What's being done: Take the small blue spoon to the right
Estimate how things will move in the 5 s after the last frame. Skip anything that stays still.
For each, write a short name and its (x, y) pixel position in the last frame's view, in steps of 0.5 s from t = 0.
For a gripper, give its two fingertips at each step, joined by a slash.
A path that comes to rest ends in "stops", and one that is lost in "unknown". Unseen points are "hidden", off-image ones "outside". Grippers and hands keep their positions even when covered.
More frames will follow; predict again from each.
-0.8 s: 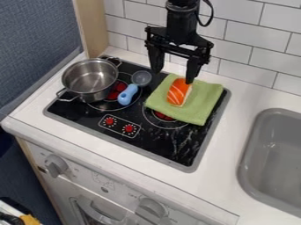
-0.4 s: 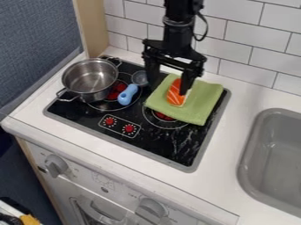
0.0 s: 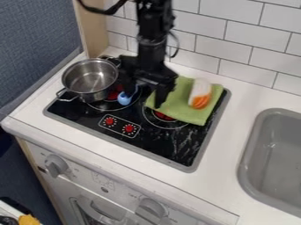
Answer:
blue-handled spoon: (134, 87) (125, 86) (128, 88) (133, 91) (130, 91) (126, 86) (155, 101) (176, 133) (182, 145) (185, 150) (185, 151)
black robot gripper: (128, 97)/(157, 108) (115, 97)/(144, 107) (114, 87)/(144, 96) (113, 89)/(142, 98) (115, 94)/(136, 100) (117, 92)/(132, 96) (145, 106)/(161, 111) (165, 142)/(182, 146) (163, 146)/(189, 153) (157, 139)/(194, 149) (154, 132)/(194, 144)

